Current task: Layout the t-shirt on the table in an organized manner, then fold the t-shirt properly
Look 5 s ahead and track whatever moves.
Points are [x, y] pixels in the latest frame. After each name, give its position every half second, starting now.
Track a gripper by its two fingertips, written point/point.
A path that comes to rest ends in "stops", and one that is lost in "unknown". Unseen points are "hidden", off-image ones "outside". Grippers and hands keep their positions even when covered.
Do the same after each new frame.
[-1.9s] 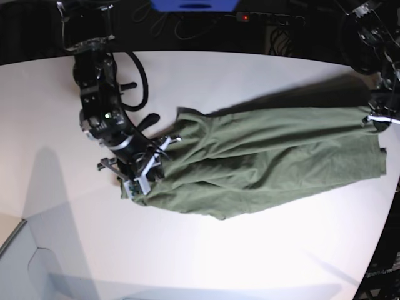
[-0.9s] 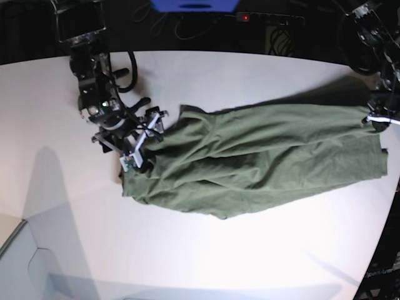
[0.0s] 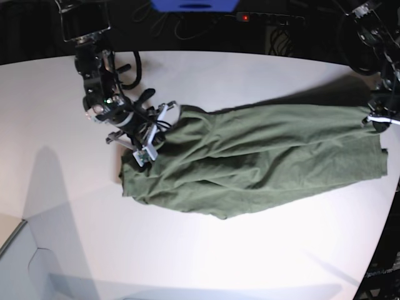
green t-shirt: [253, 159] [253, 159] [253, 159] [253, 162] [242, 186] [211, 242] [178, 285] [171, 260] [196, 195] [204, 187] [199, 223]
robot's left gripper: [379, 131]/[378, 131] [379, 131]/[378, 132] [379, 132]/[378, 133] [379, 133]/[378, 133] [398, 189]/[398, 190] outside outside [299, 271]/[298, 271] [314, 151]/[313, 151] [334, 146]/[333, 146] [375, 231]/[374, 231]
robot's right gripper: [163, 141]/[162, 141] [147, 144]/[139, 147] [157, 145]/[138, 151] [152, 149]/[151, 150] [121, 205]/[120, 205] outside outside [46, 240]/[44, 240] [85, 145]/[84, 146] [87, 134]/[85, 134] [36, 220]/[35, 220]

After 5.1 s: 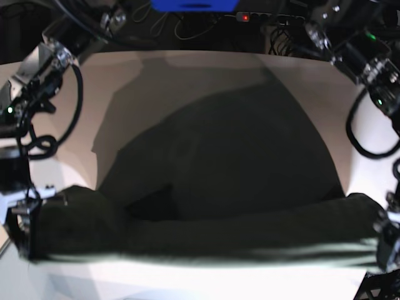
green t-shirt: [197, 232] [200, 262] [188, 256] [190, 222] [196, 216] [192, 207] stops
robot's left gripper: [384, 262]/[383, 262] outside outside [353, 297]/[352, 298] [327, 278]/[327, 278] [341, 263]/[322, 283] [361, 171]/[338, 183] [338, 165]/[315, 171] [340, 161]/[318, 165] [324, 163]/[323, 164] [324, 163]/[323, 163]
robot's right gripper: [27, 250]/[25, 250] outside outside outside outside [70, 272]/[53, 269] [90, 197]/[70, 195] [99, 154]/[78, 154] [98, 145]/[78, 145] [131, 134]/[111, 137] [152, 144]/[131, 146]

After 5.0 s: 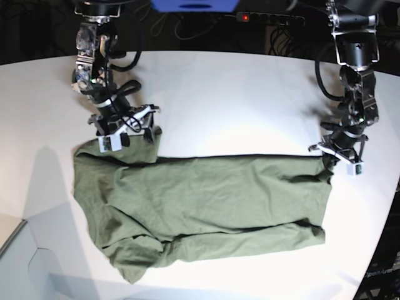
green t-shirt: [191, 205] [191, 205] [198, 205] [206, 205] [210, 197] [211, 182] [211, 170] [212, 166] stops
robot's left gripper: [324, 163]/[323, 163] [324, 164]/[323, 164] [324, 164]/[323, 164] [346, 178]/[345, 178] [361, 166]/[360, 166] [352, 119]/[351, 119] [349, 108]/[348, 109] [350, 105]/[349, 105] [372, 100]/[352, 104] [372, 86]/[351, 91] [366, 92]/[347, 97]
robot's right gripper: [152, 144]/[131, 146] [165, 145]/[142, 148] [153, 141]/[151, 141] [115, 178]/[114, 179] [77, 175]/[75, 176] [85, 138]/[83, 138] [106, 101]/[105, 102] [110, 81]/[101, 83] [105, 87]/[92, 89] [98, 92]/[82, 94] [98, 91]/[81, 93]

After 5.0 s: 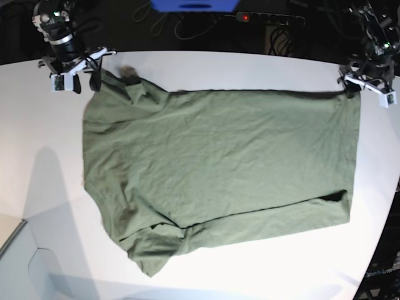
green t-shirt: [212, 165] [214, 165] [216, 166] [217, 165] [217, 165] [217, 165] [217, 165] [217, 177] [208, 229] [164, 276] [136, 293]
robot's left gripper: [366, 92]/[347, 97] [356, 99]/[340, 102] [355, 103]/[348, 105] [357, 103]/[350, 104] [357, 105]/[350, 106] [357, 105]/[350, 107] [356, 105]/[349, 107] [355, 119]/[353, 119] [345, 256]/[343, 256] outside outside
robot's right gripper: [98, 91]/[81, 93] [97, 91]/[81, 92] [99, 91]/[83, 93] [121, 92]/[105, 95] [179, 45]/[165, 57] [136, 91]/[117, 98] [136, 82]/[118, 87] [121, 102]/[119, 103] [49, 238]/[47, 238] outside outside

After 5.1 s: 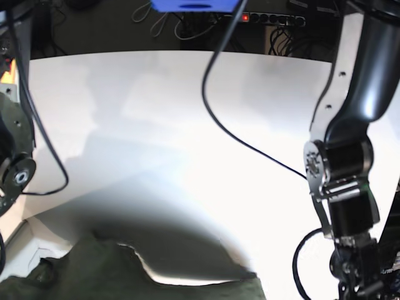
green t-shirt: [131, 296] [155, 259] [181, 201] [183, 182] [186, 170] [187, 160] [187, 160] [187, 160] [188, 157] [192, 144] [193, 142]
robot's left gripper: outside [314, 250]/[313, 250] [324, 158]/[323, 158] [329, 124]/[327, 124] [323, 100]/[321, 100] [329, 94]/[316, 94] [372, 143]/[355, 148] [298, 174]/[298, 174] [300, 161]/[300, 161] [321, 147]/[321, 147] [301, 155]/[301, 155]
robot's right gripper: outside [23, 240]/[21, 240] [42, 147]/[40, 147] [41, 127]/[39, 127] [58, 106]/[56, 106] [58, 97]/[49, 97] [29, 128]/[20, 127] [57, 186]/[54, 186] [68, 167]/[67, 167] [66, 149]/[65, 149] [72, 152]/[71, 152]

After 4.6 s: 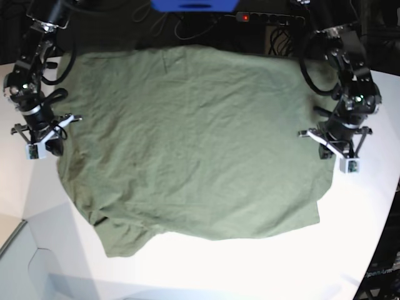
green t-shirt: [193, 142] [193, 142] [198, 137] [202, 133] [202, 133] [204, 133] [208, 132] [208, 132] [207, 132] [201, 133] [195, 135]
robot's left gripper: [321, 157]/[321, 157] [301, 151]/[301, 151] [310, 116]/[310, 116] [338, 154]/[338, 154] [337, 185]/[337, 185] [343, 181]/[343, 181] [351, 216]/[351, 216] [353, 166]/[353, 166] [327, 140]/[327, 140] [318, 175]/[318, 175] [323, 234]/[322, 234]
robot's right gripper: [61, 155]/[61, 155] [72, 153]/[71, 153] [73, 153]/[72, 153] [73, 151]/[72, 152] [74, 145]/[73, 145] [73, 145]/[72, 145] [73, 145]/[72, 145] [70, 182]/[69, 182] [107, 198]/[106, 198] [90, 171]/[89, 171] [67, 169]/[66, 169]

